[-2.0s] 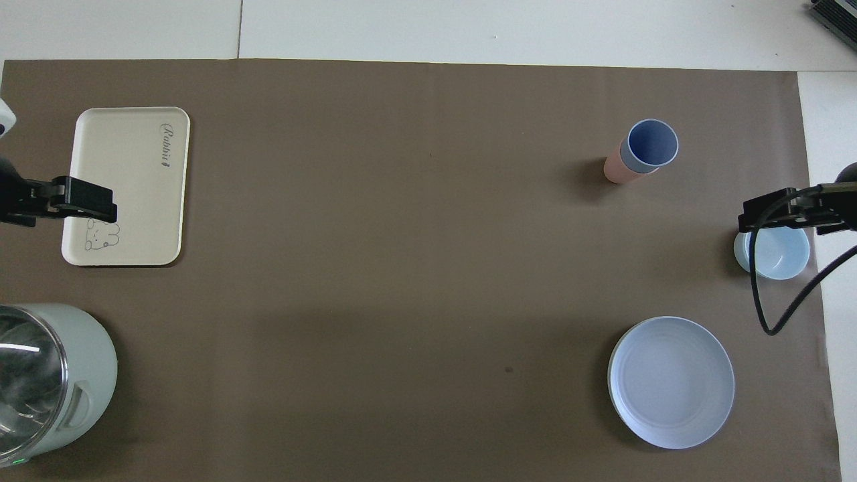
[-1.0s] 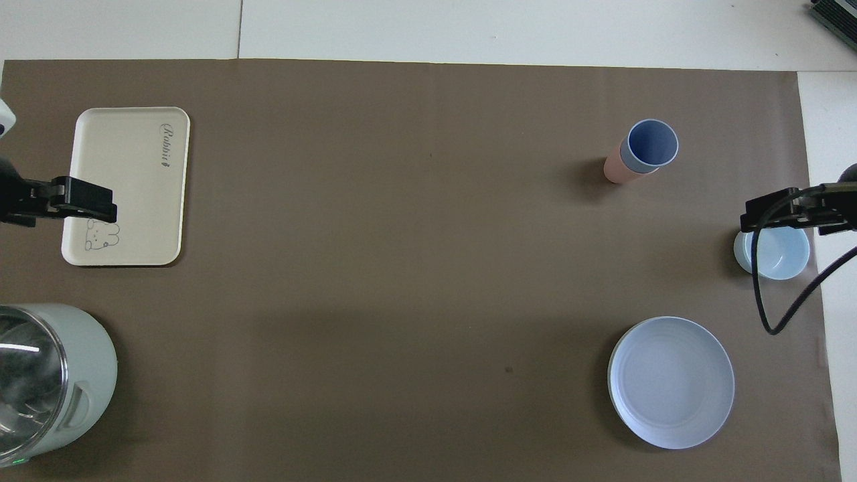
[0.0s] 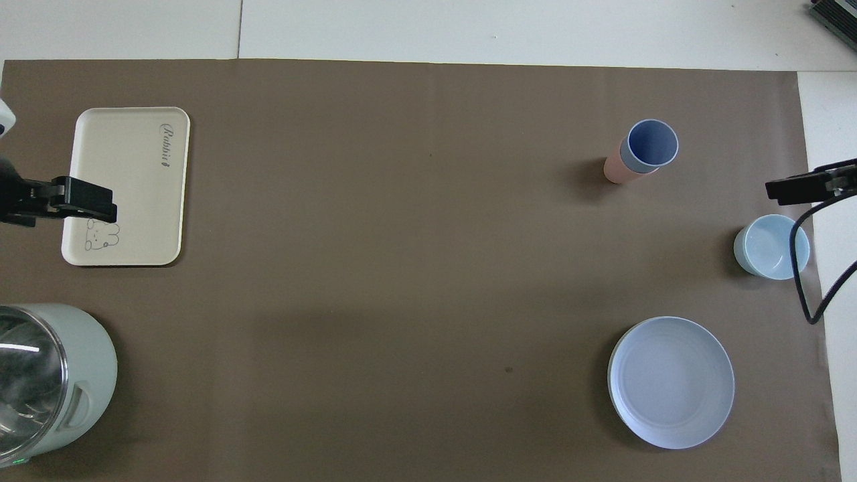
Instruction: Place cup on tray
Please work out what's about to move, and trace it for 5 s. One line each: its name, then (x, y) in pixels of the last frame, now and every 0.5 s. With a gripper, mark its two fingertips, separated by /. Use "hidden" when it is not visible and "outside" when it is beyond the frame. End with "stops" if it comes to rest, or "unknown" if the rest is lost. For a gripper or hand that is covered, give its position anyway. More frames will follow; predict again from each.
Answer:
robot's right gripper: (843, 168)/(773, 188) (823, 128)/(771, 173) (790, 133)/(752, 176) (751, 141)/(720, 178) (705, 151)/(683, 186) (683, 152)/(663, 187) (662, 146)/(641, 181) (653, 143)/(632, 177) (649, 141)/(627, 175) (643, 140)/(619, 174) (637, 143)/(614, 176)

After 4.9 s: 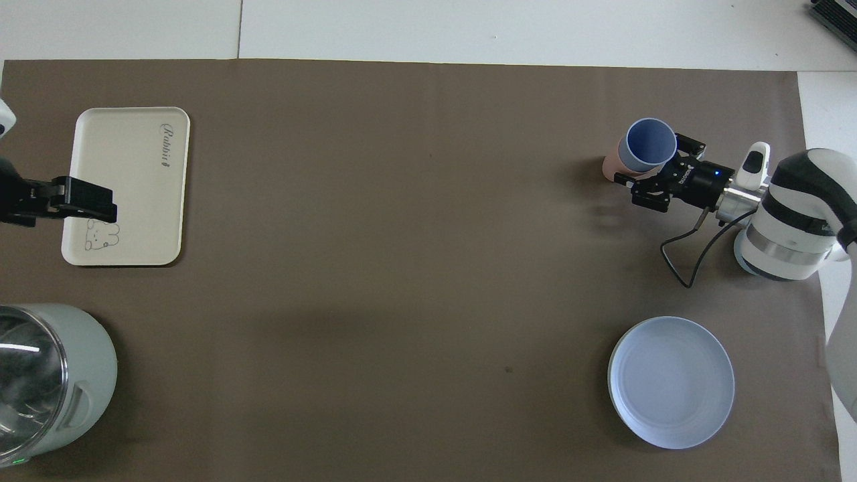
blue ribbed cup: (643, 149) (644, 146) (669, 125) (650, 108) (613, 105) (551, 131) (506, 167) (493, 184) stops
pink cup: (631, 157) (631, 154) (658, 138) (642, 133) (610, 137) (558, 164) (521, 197) (512, 211) stops
robot's left gripper: (110, 213)/(34, 218) (110, 213)/(34, 218) (110, 213)/(34, 218) (113, 214)/(36, 218) (164, 182)/(101, 194) (301, 78)/(256, 117) (422, 92)/(388, 127) (460, 149)/(433, 170) (470, 167)/(452, 182) (446, 143)/(429, 161) (479, 159)/(462, 177)
robot's right gripper: (638, 142)/(614, 175) (636, 141)/(615, 169) (661, 126)/(636, 152) (672, 116)/(640, 138) (625, 119)/(583, 138) (586, 146)/(541, 168) (535, 188)/(491, 212) (537, 193)/(492, 219) stops

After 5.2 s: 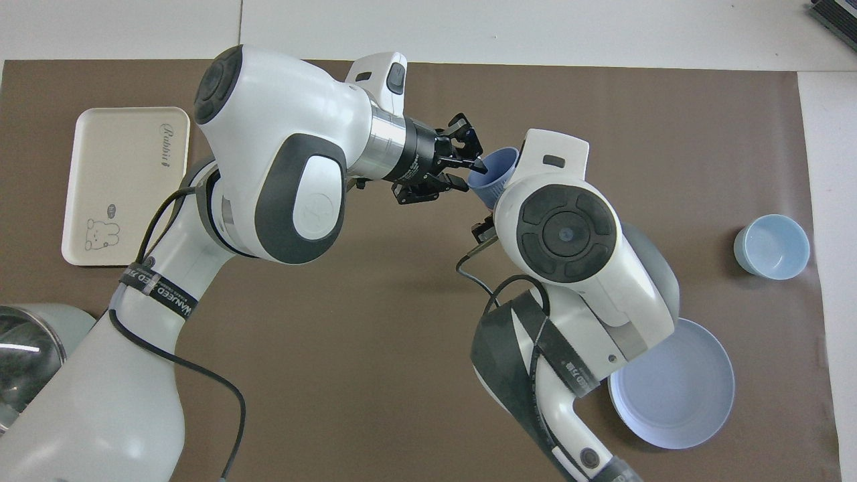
blue ribbed cup: (498, 181) (499, 181) (498, 178) (418, 131) (247, 105) (80, 138) (74, 179) (80, 186) stops
pink cup: (517, 208) (517, 208) (517, 208) (517, 201) (549, 175) (630, 116) (642, 105) (643, 122) (639, 146) (632, 150) (631, 147)
robot's left gripper: (482, 165)/(465, 181) (491, 194)/(483, 201) (483, 192)/(479, 195) (421, 134)/(418, 138) (203, 94)/(200, 97) (48, 140)/(45, 142) (43, 186)/(40, 187) (45, 162)/(11, 173) (83, 153)/(34, 162) (104, 159)/(29, 167) (105, 191)/(29, 196)
robot's right gripper: (542, 192)/(497, 218) (543, 192)/(498, 218) (541, 191)/(497, 217) (541, 188)/(496, 214) (568, 162)/(522, 189) (646, 110)/(603, 136) (654, 95)/(619, 118) (651, 111)/(622, 136) (647, 135)/(620, 162) (641, 138)/(614, 164) (641, 121)/(606, 151)

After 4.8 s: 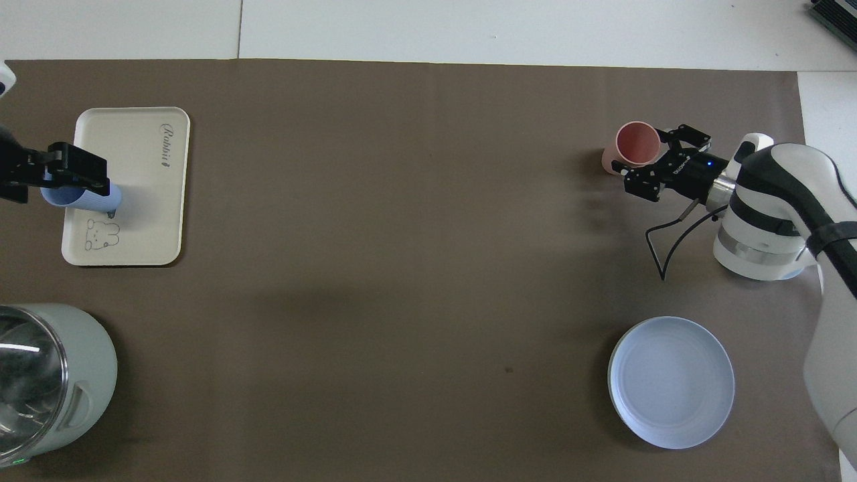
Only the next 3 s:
robot's left gripper: (103, 188)/(26, 195) (114, 193)/(38, 196) (113, 196)/(37, 197) (128, 199)/(55, 201) (123, 201)/(50, 204) (115, 201)/(42, 204) (100, 200)/(26, 204)
robot's right gripper: (645, 130)/(612, 161) (649, 114)/(612, 147) (676, 109)/(636, 144) (708, 110)/(659, 141) (768, 163)/(705, 175) (814, 226)/(743, 219) (814, 235)/(743, 228)

